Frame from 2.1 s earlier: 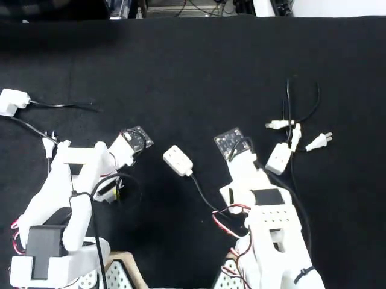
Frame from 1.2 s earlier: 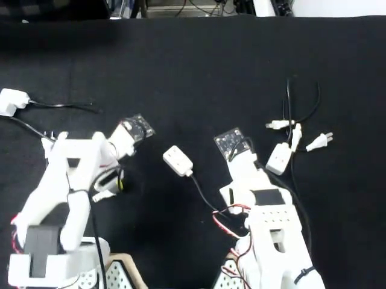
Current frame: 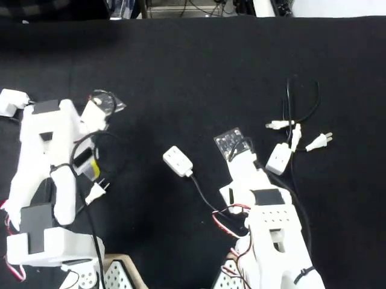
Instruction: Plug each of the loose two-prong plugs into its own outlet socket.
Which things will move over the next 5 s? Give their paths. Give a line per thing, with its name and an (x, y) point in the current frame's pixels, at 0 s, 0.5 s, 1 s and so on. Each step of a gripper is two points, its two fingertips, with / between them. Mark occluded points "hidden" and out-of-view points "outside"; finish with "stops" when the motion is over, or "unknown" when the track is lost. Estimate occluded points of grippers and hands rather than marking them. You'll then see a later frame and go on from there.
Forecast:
white two-prong plug with black cord: (96, 192) (96, 192) (105, 197) (109, 199) (110, 198) (111, 202) (111, 207) (106, 197) (106, 198) (106, 199) hidden
left gripper: (96, 177)/(81, 166) (92, 185)/(76, 179) (105, 191)/(88, 185) (108, 192)/(93, 186) (110, 197)/(98, 188) (113, 208)/(102, 195) (111, 214)/(102, 201) (103, 199)/(95, 190) (108, 205)/(99, 193) (109, 208)/(100, 195) (104, 199)/(95, 189)

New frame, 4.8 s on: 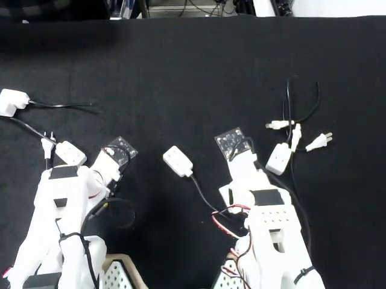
white two-prong plug with black cord: hidden (101, 192) (103, 193) (104, 194) (104, 189) (133, 159) (165, 136) (146, 157) (132, 176) (130, 186) (128, 190)
left gripper: (106, 206)/(98, 194) (101, 188)/(90, 182) (106, 192)/(95, 185) (110, 196)/(100, 188) (112, 186)/(103, 180) (141, 160)/(131, 155) (173, 142)/(162, 136) (158, 155)/(147, 151) (144, 170)/(133, 167) (140, 180)/(128, 177) (138, 185)/(126, 181)
right gripper: (230, 187)/(238, 184) (230, 187)/(238, 184) (230, 187)/(238, 184) (230, 187)/(238, 184) (230, 187)/(238, 184) (230, 187)/(238, 184) (242, 178)/(250, 177) (243, 174)/(250, 173) stops

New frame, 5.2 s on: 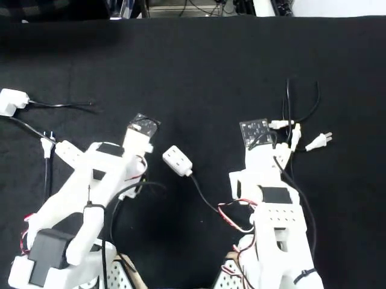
white two-prong plug with black cord: (127, 190) hidden (142, 126) (145, 124) (149, 122) (152, 126) (160, 137) (168, 143) (168, 147) (167, 147) (171, 137)
left gripper: (138, 187)/(126, 182) (151, 138)/(141, 135) (153, 123)/(141, 122) (153, 120)/(141, 118) (156, 120)/(144, 117) (159, 125)/(148, 122) (167, 134)/(156, 131) (176, 140)/(164, 137) (175, 145)/(164, 141) (174, 146)/(163, 141) (179, 135)/(167, 131)
right gripper: (242, 174)/(249, 173) (242, 172)/(249, 171) (240, 166)/(248, 164) (216, 162)/(224, 160) (186, 159)/(196, 155) (167, 157)/(179, 153) (165, 156)/(179, 153) (165, 156)/(179, 153) (165, 156)/(179, 152) (166, 158)/(180, 151) (175, 147)/(186, 143)

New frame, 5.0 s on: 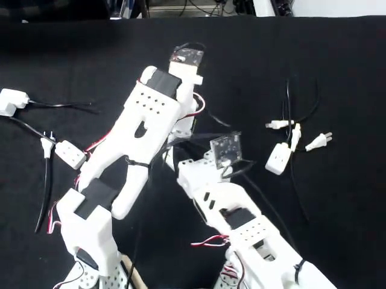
white two-prong plug with black cord: (171, 137) (165, 135) (169, 134) (172, 148) (167, 159) (163, 166) (162, 175) (163, 176) (162, 175) (163, 164) (161, 140)
left gripper: (179, 135)/(167, 131) (172, 131)/(160, 131) (174, 130)/(162, 133) (177, 143)/(165, 145) (172, 153)/(161, 156) (168, 160)/(157, 162) (168, 169)/(156, 170) (169, 170)/(157, 172) (168, 169)/(157, 170) (168, 157)/(156, 161) (164, 134)/(153, 140)
right gripper: (175, 147)/(186, 143) (184, 141)/(192, 139) (190, 136)/(197, 135) (186, 140)/(193, 138) (173, 153)/(183, 146) (166, 165)/(180, 153) (165, 173)/(183, 159) (166, 174)/(184, 161) (167, 175)/(185, 160) (174, 170)/(191, 160) (212, 146)/(219, 143)

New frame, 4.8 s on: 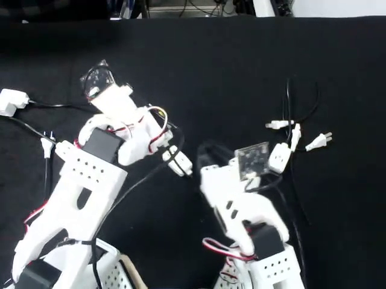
white two-prong plug with black cord: (162, 141) (158, 138) (143, 125) (152, 125) (160, 126) (163, 125) (166, 126) (167, 129) (165, 137) (174, 150) (176, 153)
white outlet socket with black cord: (178, 161) (178, 161) (178, 161) (178, 161) (178, 161) (178, 161) (178, 161) (178, 161) (178, 161) (183, 167) (185, 169)
left gripper: (165, 134)/(155, 141) (161, 132)/(151, 139) (145, 119)/(136, 126) (155, 120)/(145, 127) (164, 121)/(154, 127) (168, 120)/(158, 127) (171, 122)/(161, 128) (172, 125)/(162, 131) (169, 132)/(159, 138) (180, 145)/(169, 148) (183, 148)/(172, 151)
right gripper: (200, 148)/(207, 143) (230, 144)/(235, 142) (224, 151)/(231, 149) (221, 153)/(228, 151) (217, 156)/(224, 152) (212, 168)/(218, 164) (198, 182)/(205, 177) (196, 181)/(203, 176) (199, 177)/(207, 172) (192, 170)/(201, 162) (189, 167)/(198, 158)

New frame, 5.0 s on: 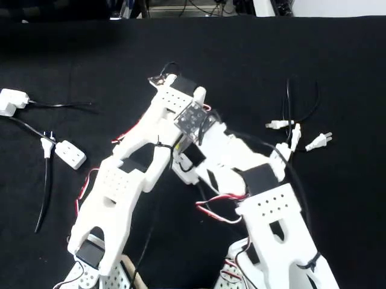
white two-prong plug with black cord: (176, 153) (176, 153) (182, 137) (191, 137) (179, 126) (153, 104) (165, 121) (174, 122) hidden (89, 145) (116, 172)
left gripper: (183, 148)/(172, 151) (183, 148)/(172, 151) (188, 132)/(177, 137) (195, 131)/(185, 137) (183, 120)/(172, 127) (155, 98)/(146, 107) (169, 115)/(158, 120) (174, 116)/(163, 121) (146, 124)/(136, 132) (89, 138)/(81, 149) (121, 166)/(110, 172)
right gripper: (189, 167)/(198, 158) (198, 153)/(205, 148) (201, 154)/(208, 149) (203, 161)/(210, 157) (215, 166)/(223, 163) (243, 157)/(250, 155) (237, 160)/(244, 158) (226, 163)/(233, 161) (216, 162)/(223, 159) stops

